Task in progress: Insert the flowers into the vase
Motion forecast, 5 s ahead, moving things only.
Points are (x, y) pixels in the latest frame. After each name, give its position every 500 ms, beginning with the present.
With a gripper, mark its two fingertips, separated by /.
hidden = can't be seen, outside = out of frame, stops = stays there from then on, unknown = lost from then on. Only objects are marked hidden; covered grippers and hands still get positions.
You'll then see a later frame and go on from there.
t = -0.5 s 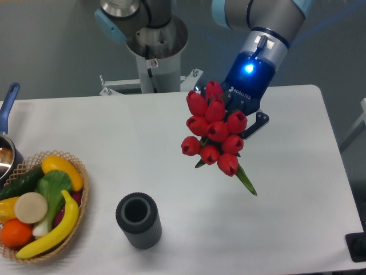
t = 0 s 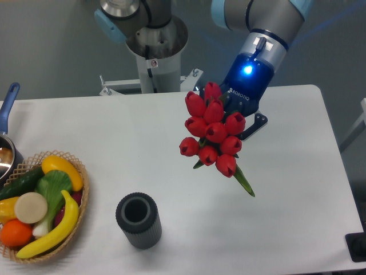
red tulip bouquet: (213, 132) (199, 132) (184, 132) (159, 128) (133, 145) (119, 167) (120, 186) (126, 200) (132, 207) (132, 210) (125, 216)
gripper: (218, 154)/(200, 144) (217, 154)/(199, 144) (193, 161)/(176, 148) (166, 149)/(150, 134) (131, 174)/(118, 156) (120, 195)/(109, 176) (120, 210)/(109, 190) (124, 217)/(113, 199) (130, 223)/(119, 205) (130, 223)/(120, 206) (138, 231)/(121, 201)

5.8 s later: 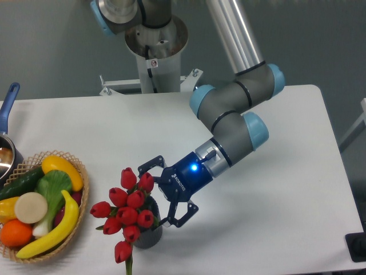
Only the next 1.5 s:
gripper: (151, 227)/(129, 192) (166, 225)/(141, 194) (201, 208)/(174, 183) (259, 158)/(225, 143)

